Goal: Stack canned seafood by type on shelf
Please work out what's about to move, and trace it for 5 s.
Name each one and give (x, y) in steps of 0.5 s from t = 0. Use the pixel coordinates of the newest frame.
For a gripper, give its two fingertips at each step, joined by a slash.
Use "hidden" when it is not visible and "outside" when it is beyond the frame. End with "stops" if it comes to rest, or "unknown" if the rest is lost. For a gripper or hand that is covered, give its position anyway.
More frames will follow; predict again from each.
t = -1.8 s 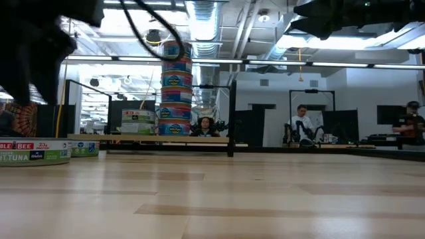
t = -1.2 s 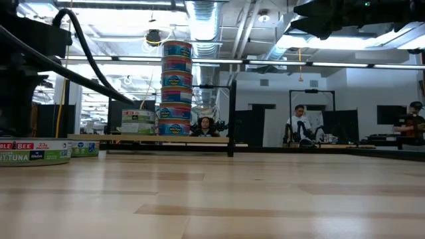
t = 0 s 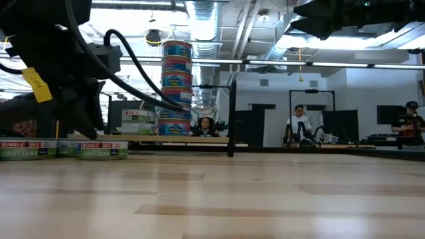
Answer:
green tuna can: (102, 150) (108, 149) (117, 145) (127, 138) (134, 135) (134, 134) (132, 134) (132, 134) (133, 134) (122, 112) (114, 67)
robot's left gripper: (101, 132)/(95, 138) (94, 144)/(88, 150) (100, 152)/(99, 153) (96, 153)/(96, 153) (118, 108)/(119, 107) (165, 84)/(159, 75) (166, 92)/(140, 93) (161, 110)/(128, 112) (137, 132)/(106, 132) (111, 115)/(96, 113) (111, 70)/(106, 63)
robot's right gripper: (293, 12)/(290, 25) (293, 12)/(290, 25) (293, 12)/(290, 25) (292, 13)/(289, 26) (284, 14)/(281, 29) (277, 22)/(275, 36) (277, 25)/(275, 39) (287, 18)/(285, 37) (283, 16)/(282, 34) (278, 19)/(277, 37) (278, 18)/(277, 35)

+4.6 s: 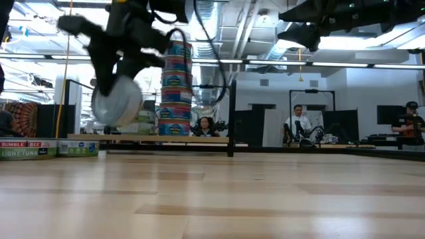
green tuna can: (117, 101) (114, 59) (130, 15) (133, 45) (137, 73) (137, 91) (138, 97) (141, 98) (140, 103) stops
robot's left gripper: (110, 100)/(97, 97) (107, 66)/(103, 58) (124, 29)/(120, 18) (126, 45)/(126, 37) (128, 77)/(130, 68) (129, 96)/(133, 87) (127, 103)/(132, 93) (130, 102)/(137, 88) (127, 104)/(132, 93) (132, 59)/(137, 55) (107, 32)/(106, 27)

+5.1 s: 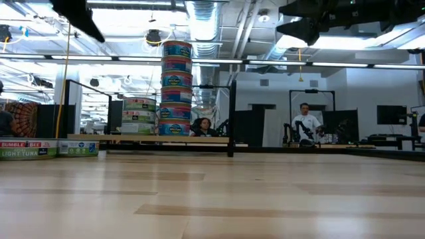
green tuna can: (26, 149) (26, 149) (26, 149) (26, 149) (99, 151) (122, 155) stops
green tuna can: (78, 148) (78, 148) (78, 148) (78, 148) (90, 148) stops
robot's left gripper: (104, 40)/(102, 37) (85, 72)/(77, 73) (31, 92)/(13, 95) (40, 117)/(19, 129) (103, 131)/(89, 145) (164, 59)/(160, 65) (164, 9)/outside (159, 49)/(155, 34) (146, 56)/(144, 47) (140, 59)/(138, 51) (138, 64)/(135, 56)
robot's right gripper: (278, 12)/(276, 29) (279, 15)/(276, 34) (281, 5)/(277, 28) outside/(277, 18) outside/(277, 14) outside/(278, 19) (266, 30)/(258, 56) (185, 84)/(194, 93) (144, 130)/(162, 129) (143, 132)/(160, 129) (148, 138)/(164, 134)

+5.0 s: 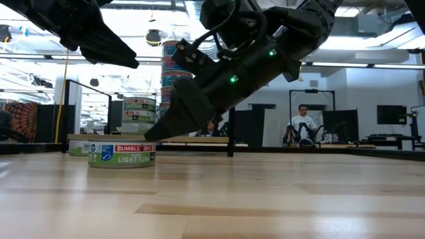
green tuna can: (122, 155) (122, 156) (122, 156) (129, 156) (136, 155) (149, 151) (165, 153) (197, 138) (194, 150) (191, 153) (191, 153)
robot's left gripper: (138, 64)/(135, 56) (133, 67)/(128, 57) (131, 76)/(125, 66) (136, 74)/(134, 66) (134, 75)/(132, 66) (132, 76)/(129, 65) (133, 76)/(129, 65) (132, 76)/(129, 66) (134, 76)/(128, 63) (168, 106)/(169, 103) (165, 130)/(166, 130)
robot's right gripper: (148, 138)/(164, 134) (175, 164)/(189, 155) (172, 134)/(179, 123) (142, 119)/(158, 117) (165, 153)/(179, 145) (182, 162)/(196, 153) (189, 147)/(201, 137) (205, 163)/(216, 149) (215, 166)/(226, 153) (211, 136)/(221, 128) (228, 153)/(233, 146)

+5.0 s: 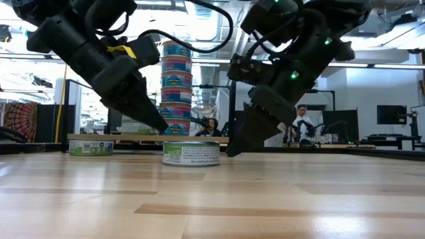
green tuna can: (191, 153) (189, 153) (189, 153) (171, 129) (214, 151) (220, 154) (216, 154) (216, 154) (215, 153) (224, 143) (222, 137)
robot's left gripper: (165, 130)/(166, 130) (158, 139)/(156, 142) (165, 156)/(160, 163) (167, 157)/(162, 162) (181, 143)/(179, 145) (179, 144)/(177, 145) (175, 149)/(174, 146) (176, 148)/(174, 147) (174, 150)/(173, 147) (177, 139)/(175, 135) (174, 138)/(170, 133)
robot's right gripper: (228, 153)/(233, 146) (219, 163)/(225, 158) (211, 157)/(217, 154) (185, 124)/(193, 125) (176, 114)/(186, 116) (230, 133)/(233, 128) (236, 141)/(246, 147) (229, 134)/(242, 143) (231, 140)/(241, 145) (235, 155)/(237, 156) (244, 163)/(246, 163)

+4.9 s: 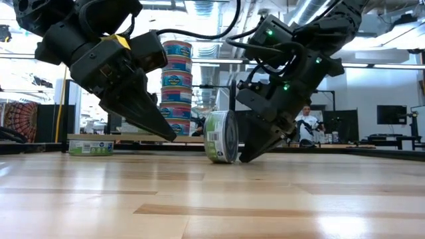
green tuna can: (221, 137) (223, 137) (221, 137) (219, 137) (215, 137) (211, 135) (160, 83) (132, 57) (137, 70) (144, 82) (144, 85)
robot's left gripper: (174, 138)/(170, 133) (175, 138)/(171, 133) (199, 107)/(210, 97) (208, 106)/(229, 96) (207, 131)/(230, 130) (203, 135)/(210, 138) (136, 65)/(138, 63) (121, 62)/(124, 57) (130, 75)/(133, 68) (138, 88)/(142, 81) (138, 90)/(143, 83)
robot's right gripper: (244, 163)/(246, 163) (265, 139)/(266, 139) (261, 141)/(261, 135) (250, 139)/(254, 134) (246, 134)/(249, 130) (253, 137)/(255, 133) (260, 124)/(259, 121) (246, 106)/(241, 112) (258, 31)/(250, 44) (272, 18)/(264, 28) (268, 35)/(262, 43)

